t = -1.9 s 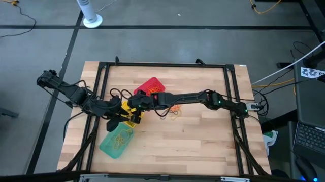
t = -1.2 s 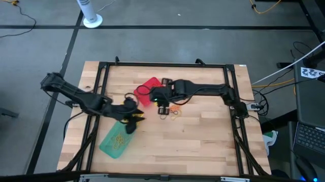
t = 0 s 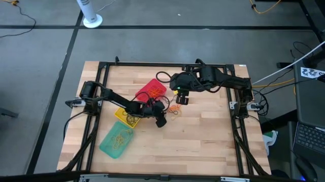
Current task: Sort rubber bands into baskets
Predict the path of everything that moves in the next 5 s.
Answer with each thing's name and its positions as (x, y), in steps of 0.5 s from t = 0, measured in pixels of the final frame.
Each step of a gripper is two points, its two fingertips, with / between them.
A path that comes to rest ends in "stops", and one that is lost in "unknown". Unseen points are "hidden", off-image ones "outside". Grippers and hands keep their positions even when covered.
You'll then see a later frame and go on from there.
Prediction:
black rubber band: (168, 114) (168, 114) (168, 114) (168, 114) (168, 114) (168, 114) (168, 114) (168, 114) (167, 113) (167, 112) (162, 110)
robot's left gripper: (164, 109)/(166, 113) (163, 108)/(166, 112) (164, 108)/(167, 112) (165, 112)/(167, 117) (163, 113)/(165, 117) (157, 105)/(159, 109) (164, 109)/(166, 114) (164, 109)/(166, 114) (165, 110)/(167, 115) (166, 114)/(166, 115) (161, 106)/(161, 106)

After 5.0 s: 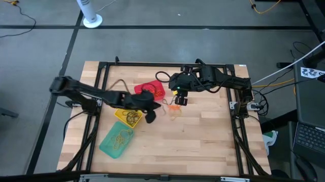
black rubber band: (162, 110) (140, 107) (132, 107) (130, 112) (132, 116) stops
black rubber band: (169, 101) (169, 101) (169, 101) (169, 101) hidden hidden hidden hidden hidden hidden (129, 111)
robot's left gripper: (161, 106)/(161, 106) (144, 102)/(144, 102) (128, 102)/(128, 102) (126, 105)/(127, 108) (127, 106)/(129, 110) (127, 106)/(129, 110) (127, 106)/(129, 110) (127, 108)/(128, 112) (124, 111)/(126, 114) stops
robot's right gripper: (175, 89)/(176, 83) (174, 92)/(175, 85) (169, 96)/(170, 90) (171, 100)/(171, 94) (173, 105)/(173, 100) (173, 103)/(173, 99) (172, 104)/(172, 100) (172, 102)/(172, 101) (170, 94)/(170, 94) (139, 96)/(139, 96) (127, 107)/(127, 107)

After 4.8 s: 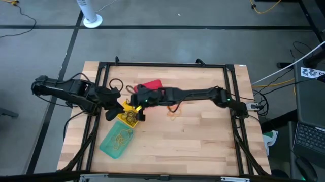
black rubber band: (129, 109) (128, 113) (128, 116) stops
yellow rubber band: (176, 115) (176, 115) (176, 115) (176, 115) (176, 115) (176, 115) hidden hidden hidden hidden (123, 132)
robot's left gripper: (124, 109)/(125, 112) (124, 109)/(124, 112) (124, 109)/(124, 112) (124, 109)/(124, 112) (124, 107)/(125, 110) (124, 107)/(125, 110) (124, 107)/(125, 110) (124, 107)/(125, 110) (124, 107)/(125, 110) (124, 113)/(124, 116) (120, 119)/(119, 123)
robot's right gripper: (129, 103)/(129, 103) (129, 111)/(129, 111) (129, 114)/(129, 114) (131, 114)/(131, 109) (164, 113)/(164, 106) (177, 112)/(180, 107) (179, 114)/(181, 109) (181, 115)/(182, 112) (179, 115)/(179, 115) (156, 118)/(156, 117) (123, 127)/(124, 127)

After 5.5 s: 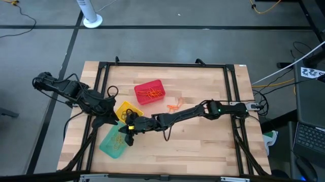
orange rubber band: (180, 103) (180, 103) (180, 103) hidden hidden hidden hidden hidden hidden (149, 94) (148, 94)
robot's left gripper: (119, 121)/(117, 125) (120, 119)/(119, 123) (122, 116)/(121, 120) (124, 111)/(123, 115) (125, 110)/(125, 114) (126, 109)/(126, 113) (126, 109)/(126, 112) (126, 108)/(126, 112) (126, 108)/(126, 112) (136, 100)/(136, 105) (138, 104)/(137, 108)
robot's right gripper: (118, 130)/(118, 130) (120, 134)/(121, 130) (139, 129)/(140, 126) (171, 110)/(171, 105) (185, 107)/(184, 103) (180, 105)/(179, 101) (185, 107)/(184, 104) (185, 107)/(185, 106) (184, 101)/(184, 101) (154, 91)/(154, 91) (143, 89)/(143, 88)

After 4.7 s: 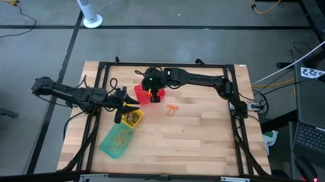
orange rubber band: (173, 108) (173, 108) (173, 108) (173, 108) (173, 108) (173, 108) (173, 108) hidden hidden hidden (150, 94)
robot's left gripper: (140, 103)/(139, 108) (135, 103)/(134, 107) (128, 101)/(127, 105) stops
robot's right gripper: (146, 89)/(146, 89) (144, 90)/(144, 88) (148, 90)/(148, 84) (171, 101)/(171, 96) (169, 108)/(170, 103) (169, 108)/(171, 104) (169, 108)/(170, 104) (172, 104)/(172, 103) (150, 92)/(150, 91) (147, 89)/(148, 87) (163, 98)/(166, 93)

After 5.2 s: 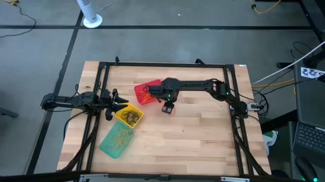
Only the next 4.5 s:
orange rubber band: (171, 111) hidden hidden hidden hidden hidden (148, 93) stops
robot's right gripper: (171, 105)/(173, 100) (173, 110)/(174, 105) (173, 113)/(173, 112) (160, 117)/(160, 116) (141, 92)/(141, 92) (143, 83)/(144, 79) (138, 93)/(139, 87) (162, 92)/(162, 86) (184, 94)/(183, 88) (198, 100)/(198, 93)

